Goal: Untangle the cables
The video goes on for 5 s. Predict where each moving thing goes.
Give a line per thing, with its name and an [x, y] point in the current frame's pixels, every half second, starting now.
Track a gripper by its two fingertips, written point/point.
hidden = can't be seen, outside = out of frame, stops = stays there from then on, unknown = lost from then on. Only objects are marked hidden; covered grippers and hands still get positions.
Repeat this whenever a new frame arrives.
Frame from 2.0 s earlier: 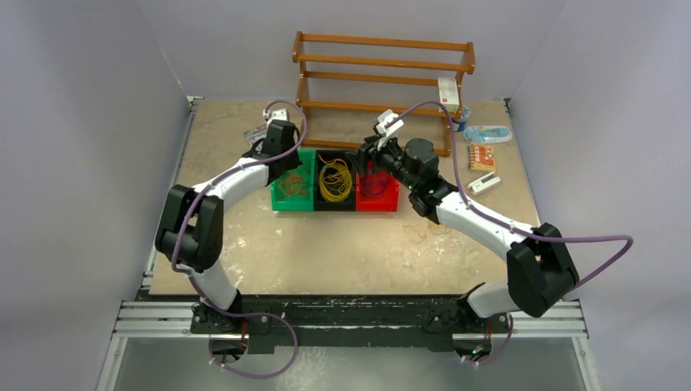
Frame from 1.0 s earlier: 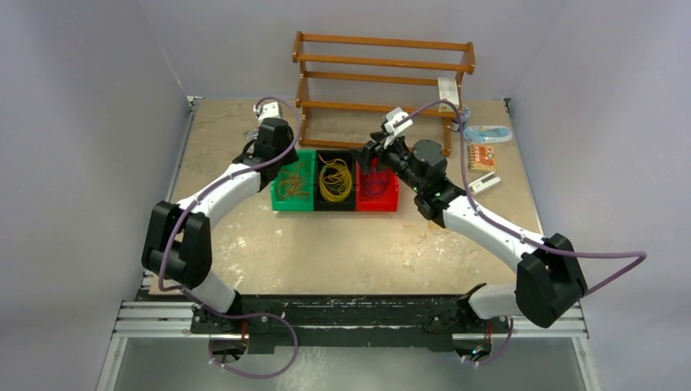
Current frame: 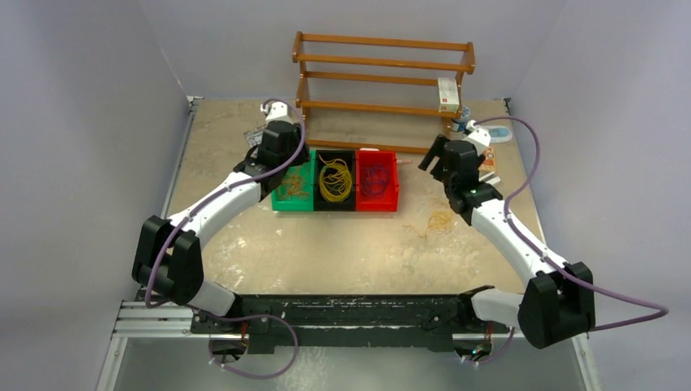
thin yellow cable: [439, 221] [439, 221] [439, 221] [439, 220] [438, 219] [429, 191] [414, 157] [398, 159] [391, 167] [386, 171] [381, 174]
robot's left gripper: [297, 149]/[307, 147] [304, 153]/[316, 152] [305, 153]/[317, 152] [305, 153]/[317, 152] [305, 154]/[317, 153] [311, 150]/[324, 149] [323, 136]/[340, 136] [335, 123]/[350, 127] [353, 121]/[368, 133] [353, 130]/[372, 152] [356, 131]/[373, 153]
robot's right gripper: [427, 157]/[452, 168] [426, 189]/[446, 198] [423, 194]/[435, 199] [422, 197]/[433, 201] [424, 201]/[427, 202] [431, 163]/[431, 163] [412, 131]/[412, 131] [396, 131]/[396, 131] [389, 142]/[389, 142] [383, 151]/[383, 151] [380, 156]/[380, 156]

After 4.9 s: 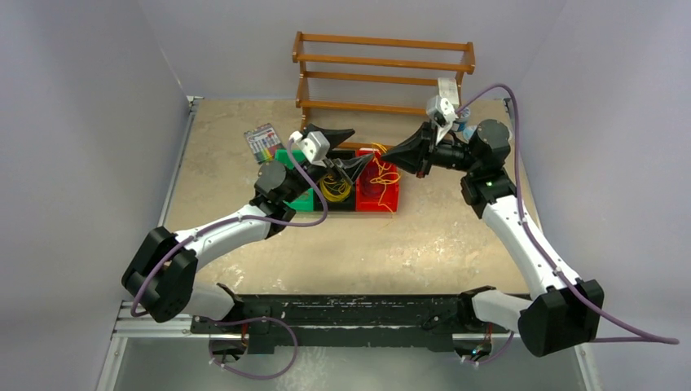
thin yellow cable: [382, 174] [376, 176] [369, 177] [355, 169] [351, 166] [349, 166] [351, 166] [352, 166] [347, 157] [342, 151] [340, 149]
robot's left gripper: [355, 131]/[373, 153] [361, 136]/[371, 149] [365, 142]/[366, 143] [355, 134]/[356, 135] [348, 123]/[349, 124] [349, 128]/[350, 129] [349, 131]/[350, 132] [351, 129]/[352, 130] [340, 129]/[341, 130] [324, 114]/[325, 114] [314, 107]/[315, 108]
robot's right gripper: [381, 155]/[381, 155] [371, 159]/[371, 159] [368, 161]/[368, 156] [375, 153]/[385, 133] [354, 152]/[369, 128] [345, 145]/[360, 129] [349, 135]/[362, 126] [345, 145]/[356, 139] [340, 158]/[342, 156] [338, 165]/[349, 157] [344, 158]/[355, 153]

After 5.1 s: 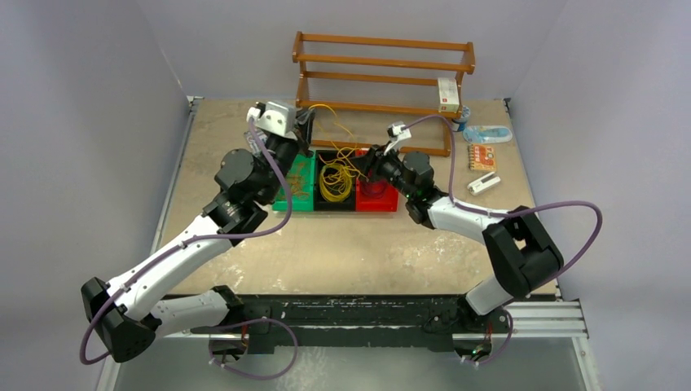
thin yellow cable: [340, 149] [335, 145] [329, 138] [322, 129] [319, 139] [319, 151] [322, 157] [328, 162] [334, 171] [337, 181] [336, 183]
robot's left gripper: [313, 105]/[314, 106] [307, 100]/[308, 100] [277, 88]/[279, 88] [265, 88]/[267, 88] [283, 104]/[284, 105] [276, 116]/[278, 116] [286, 120]/[287, 120] [301, 125]/[302, 125] [317, 135]/[319, 135] [322, 146]/[324, 146] [316, 148]/[330, 150]
robot's right gripper: [348, 159]/[358, 156] [355, 159]/[370, 158] [365, 160]/[383, 158] [381, 154]/[387, 154] [352, 135]/[353, 134] [330, 147]/[332, 146] [332, 162]/[343, 152] [343, 172]/[358, 158] [361, 164]/[380, 156] stops

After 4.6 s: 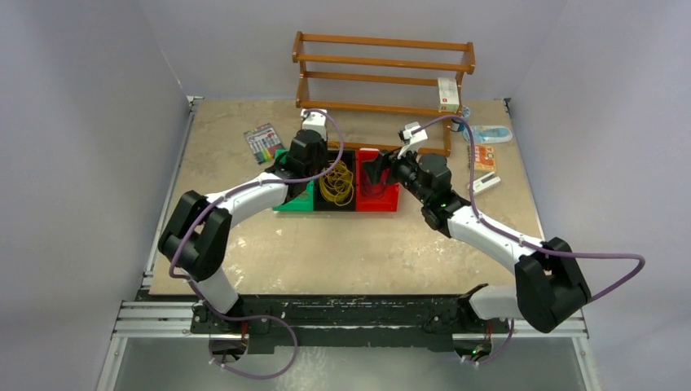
robot's left gripper: [321, 149]/[325, 149] [314, 146]/[329, 147] [292, 141]/[309, 139] [263, 135]/[282, 130] [250, 133]/[269, 127] stops
robot's right gripper: [362, 162]/[383, 154] [358, 167]/[377, 157] [343, 164]/[350, 158] [335, 175]/[341, 167] [333, 188]/[340, 176] [339, 180]/[342, 176] [334, 170]/[334, 170] [331, 174]/[338, 163] [338, 194]/[344, 177] stops

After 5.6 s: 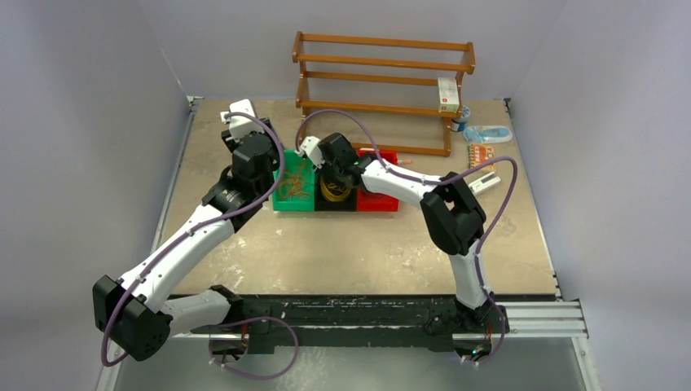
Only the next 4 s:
robot's left gripper: [248, 137]/[267, 131] [248, 138]/[268, 132] [249, 138]/[268, 132] [255, 138]/[275, 133] [263, 139]/[283, 136] [264, 139]/[283, 136] [264, 140]/[284, 136] [261, 142]/[288, 136] [262, 153]/[290, 143]
robot's right gripper: [335, 176]/[338, 172] [333, 182]/[333, 181] [330, 172]/[337, 163] [346, 153]/[357, 145] [332, 147]/[336, 144] [330, 153]/[334, 151] [329, 177]/[333, 174] [332, 154]/[348, 141] [397, 128]/[427, 120]

